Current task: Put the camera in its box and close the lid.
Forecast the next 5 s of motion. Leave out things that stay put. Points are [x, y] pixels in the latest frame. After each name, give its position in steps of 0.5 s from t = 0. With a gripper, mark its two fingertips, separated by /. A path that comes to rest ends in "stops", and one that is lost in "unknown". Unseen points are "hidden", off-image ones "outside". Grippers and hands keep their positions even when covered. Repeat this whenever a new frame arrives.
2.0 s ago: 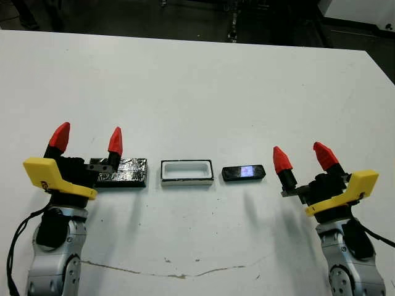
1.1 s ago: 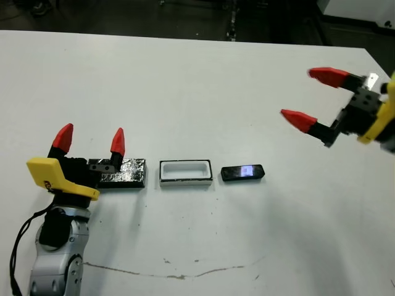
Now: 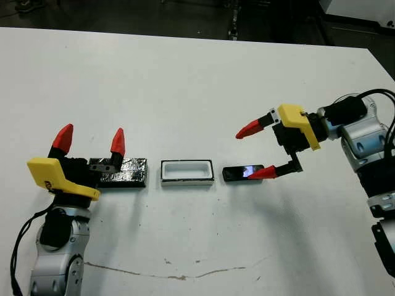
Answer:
small black camera: [244, 173] [244, 173] [244, 173] [244, 173] [244, 173] [247, 172] [240, 149] [223, 148] [203, 152] [183, 155] [185, 160]
right gripper: [248, 178]/[236, 138] [247, 187]/[232, 149] [247, 191]/[233, 155] [244, 194]/[233, 159] [240, 183]/[235, 164] [244, 179]/[239, 165] [236, 154]/[235, 141] [218, 153]/[218, 139] [198, 157]/[198, 143] [178, 162]/[178, 147] [180, 166]/[180, 152]

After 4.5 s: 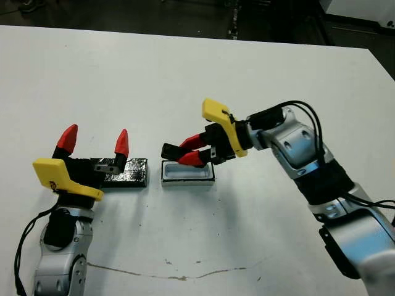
small black camera: [183, 155] [185, 160] [186, 165] [188, 169] stops
left gripper: [77, 124]/[125, 129] [77, 124]/[126, 129] [77, 124]/[126, 129] [77, 124]/[126, 129] [77, 124]/[126, 129] [76, 124]/[125, 129] [73, 123]/[123, 128] [71, 123]/[121, 128] [72, 81]/[121, 115] [108, 95]/[112, 147] [144, 128]/[133, 180]
right gripper: [178, 162]/[178, 147] [180, 166]/[180, 152] [181, 171]/[182, 157] [183, 175]/[184, 160] [184, 176]/[185, 157] [193, 168]/[196, 145] [211, 146]/[221, 119] [230, 125]/[246, 92] [276, 144]/[296, 138] [286, 144]/[292, 142] [289, 142]/[291, 141]

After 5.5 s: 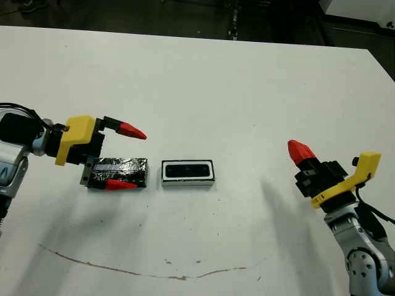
glossy black box lid: [117, 173] [117, 173] [117, 173] [117, 173] [116, 171] [116, 169] [123, 158] [135, 146] [152, 153] [161, 161] [168, 165]
left gripper: [146, 138]/[137, 186] [142, 145]/[130, 191] [137, 146]/[127, 188] [132, 149]/[124, 188] [128, 152]/[122, 187] [125, 153]/[122, 183] [128, 145]/[131, 171] [137, 133]/[144, 158] [154, 139]/[160, 165] [164, 148]/[168, 173] [170, 152]/[174, 177]

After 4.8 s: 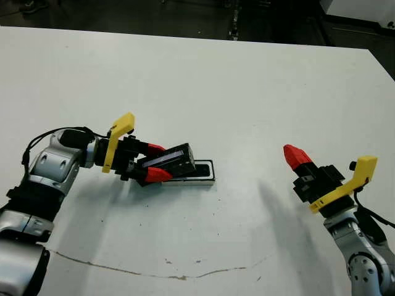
glossy black box lid: [165, 165] [171, 165] [176, 166] [181, 167] [185, 168] [190, 169] stops
left gripper: [168, 152]/[172, 177] [173, 152]/[178, 177] [178, 153]/[184, 178] [183, 154]/[189, 179] [189, 155]/[194, 182] [195, 155]/[200, 182] [198, 156]/[202, 184] [199, 155]/[202, 186] [198, 151]/[203, 187] [181, 147]/[189, 183] [160, 142]/[170, 177]

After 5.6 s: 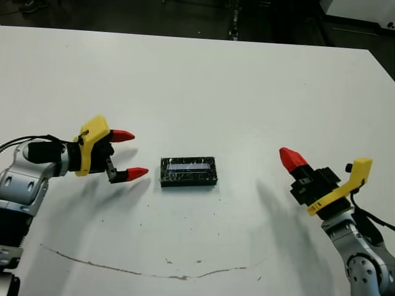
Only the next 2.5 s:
left gripper: [135, 137]/[149, 171] [166, 133]/[177, 155] [196, 128]/[204, 139] [204, 126]/[210, 131] [196, 125]/[200, 130] [188, 124]/[191, 128]

